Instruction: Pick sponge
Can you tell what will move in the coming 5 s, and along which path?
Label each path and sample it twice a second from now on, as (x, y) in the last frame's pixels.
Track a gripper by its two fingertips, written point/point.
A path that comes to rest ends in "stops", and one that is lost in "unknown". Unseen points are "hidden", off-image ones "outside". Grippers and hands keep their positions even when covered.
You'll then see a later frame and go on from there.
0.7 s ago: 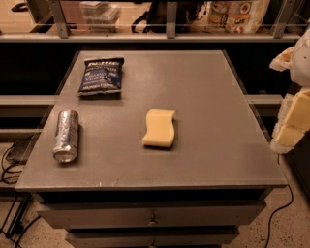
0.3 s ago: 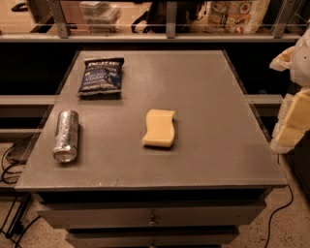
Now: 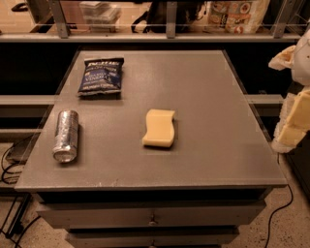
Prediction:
robot gripper: (277, 147)/(270, 64) (269, 145)/(254, 64) (250, 143)/(237, 62) (229, 142)/(221, 62) (213, 145)/(206, 67) (189, 154)/(185, 81) (173, 159)/(175, 93) (160, 160)/(167, 100) (149, 155)/(161, 100) (142, 154)/(154, 104) (139, 145)/(148, 108)

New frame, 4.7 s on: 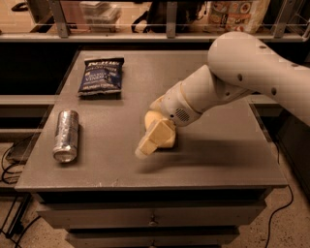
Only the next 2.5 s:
yellow sponge: (160, 129) (159, 131) (159, 133) (158, 131) (160, 112) (162, 96)
robot gripper: (139, 154)/(151, 106) (139, 140)/(146, 109) (139, 127)/(141, 112) (140, 114)/(138, 110) (143, 94)/(141, 90) (146, 77)/(144, 73)

